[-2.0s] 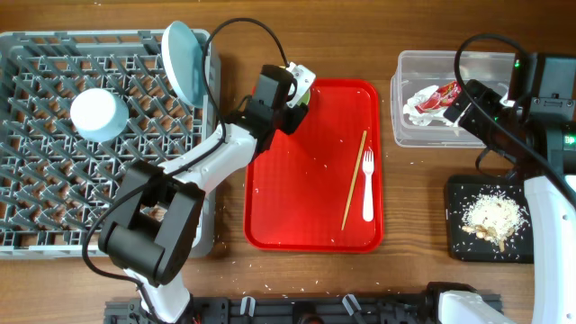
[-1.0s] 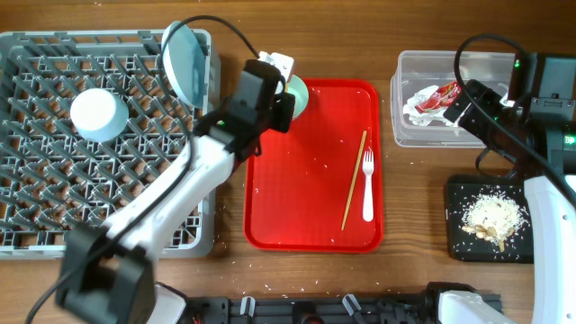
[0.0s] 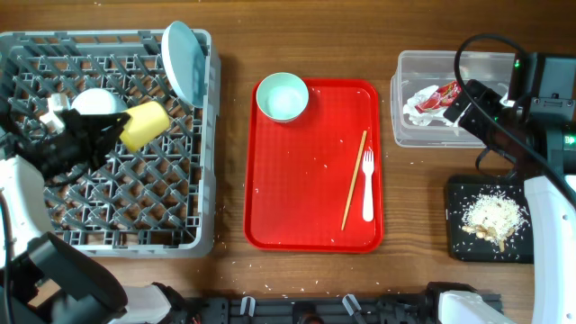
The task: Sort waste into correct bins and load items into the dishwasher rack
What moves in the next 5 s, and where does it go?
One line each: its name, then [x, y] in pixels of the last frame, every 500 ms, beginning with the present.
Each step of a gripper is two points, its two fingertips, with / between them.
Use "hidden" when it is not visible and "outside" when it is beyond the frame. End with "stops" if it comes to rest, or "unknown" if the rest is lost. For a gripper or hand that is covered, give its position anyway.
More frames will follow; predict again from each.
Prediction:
yellow cup: [144, 125] [108, 144] [106, 150] [106, 158] [108, 166] [109, 167] hidden hidden hidden hidden [104, 174]
robot's left gripper: [129, 116]/[129, 116] [91, 140]/[91, 140] [93, 145]/[93, 144] [89, 172]/[86, 165] [69, 165]/[69, 164] [104, 142]/[104, 142] [83, 159]/[84, 159] [92, 131]/[93, 130] [203, 146]/[239, 134] [188, 156]/[221, 146] [198, 172]/[214, 168]

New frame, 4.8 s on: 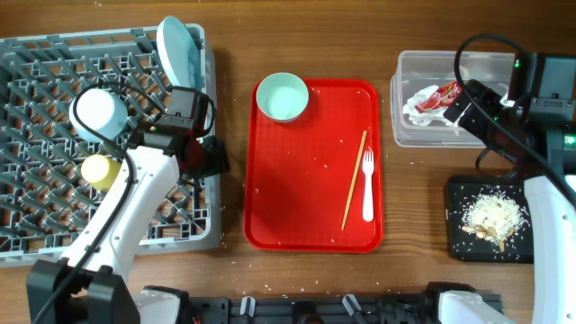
mint green bowl: [283, 97] [283, 97] [283, 97] [283, 97] [283, 97] [283, 97] hidden hidden [270, 150] [206, 160] [86, 109]
robot's left gripper: [191, 171]/[222, 162] [210, 164]/[210, 164] [217, 191]/[217, 191] [208, 198]/[208, 198] [260, 104]/[288, 109] [278, 93]/[302, 103] [287, 103]/[307, 115] [301, 119]/[301, 119] [291, 155]/[291, 155] [231, 155]/[231, 155] [88, 93]/[88, 93]

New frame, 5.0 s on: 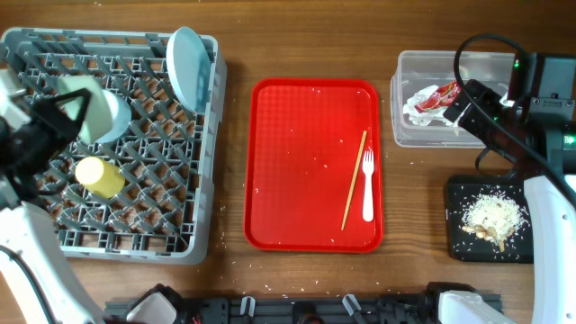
mint green bowl: [86, 109] [65, 119] [50, 131] [46, 152] [47, 152] [45, 153] [44, 156] stops
robot's left gripper: [88, 93]/[88, 93] [54, 101]/[54, 101] [42, 130]/[34, 115] [8, 178]/outside [51, 105]/[51, 105] [41, 156]/[41, 156] [19, 128]/[19, 128] [280, 150]/[306, 151] [344, 182]/[361, 190] [343, 183]/[361, 189] [349, 185]/[361, 189]

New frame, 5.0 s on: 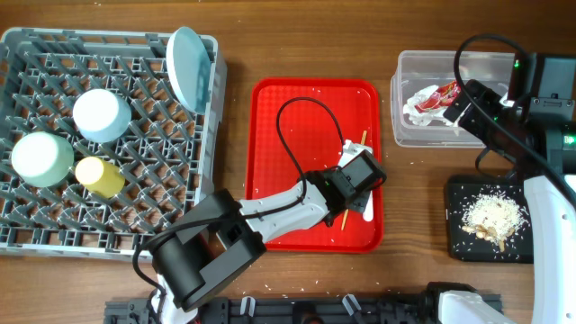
wooden chopstick: [354, 180] [351, 180] [350, 179] [348, 181] [350, 184] [294, 163] [154, 101] [117, 106] [148, 120] [162, 132] [177, 144]
robot's left gripper: [349, 185]/[361, 189] [345, 181]/[352, 185] [348, 188]/[355, 192] [346, 190]/[346, 190] [346, 192]/[346, 192] [303, 173]/[303, 173] [158, 113]/[158, 113] [114, 117]/[114, 117] [152, 134]/[152, 134] [156, 135]/[163, 134] [153, 132]/[166, 129]

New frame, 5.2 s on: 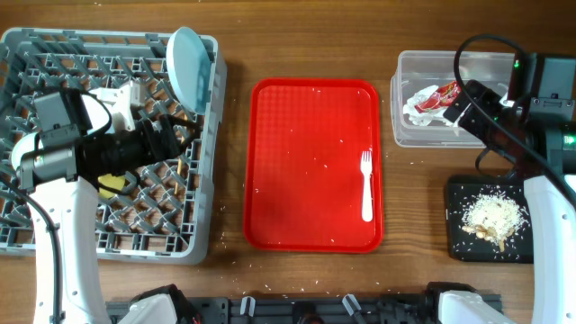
white plastic fork: [367, 185] [367, 185] [367, 185] hidden hidden hidden hidden hidden hidden [123, 110] [130, 115]
robot's left gripper: [172, 138]/[200, 128] [222, 169]/[261, 156] [317, 178]/[362, 174] [342, 164]/[380, 171] [341, 175]/[371, 182] [343, 183]/[356, 184] [336, 179]/[344, 178] [336, 172]/[337, 172] [318, 176]/[319, 176] [147, 105]/[147, 105] [147, 98]/[147, 98]

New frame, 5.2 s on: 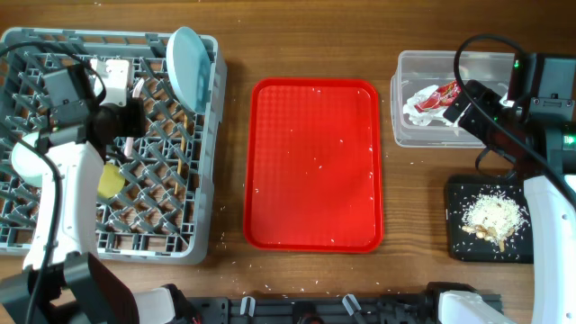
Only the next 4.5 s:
white plastic fork: [133, 118] [157, 136] stops
robot's left gripper: [138, 107]/[138, 107] [121, 108]/[162, 103] [150, 222]/[193, 206] [158, 201]/[207, 202] [177, 171]/[221, 183] [162, 172]/[203, 172] [151, 175]/[193, 169] stops
robot's right gripper: [456, 102]/[501, 132] [456, 102]/[501, 132] [456, 102]/[501, 132] [456, 102]/[501, 132] [456, 102]/[501, 132] [456, 102]/[501, 132] [456, 102]/[501, 132] [466, 103]/[513, 135] [420, 157]/[456, 165] [412, 166]/[452, 167]

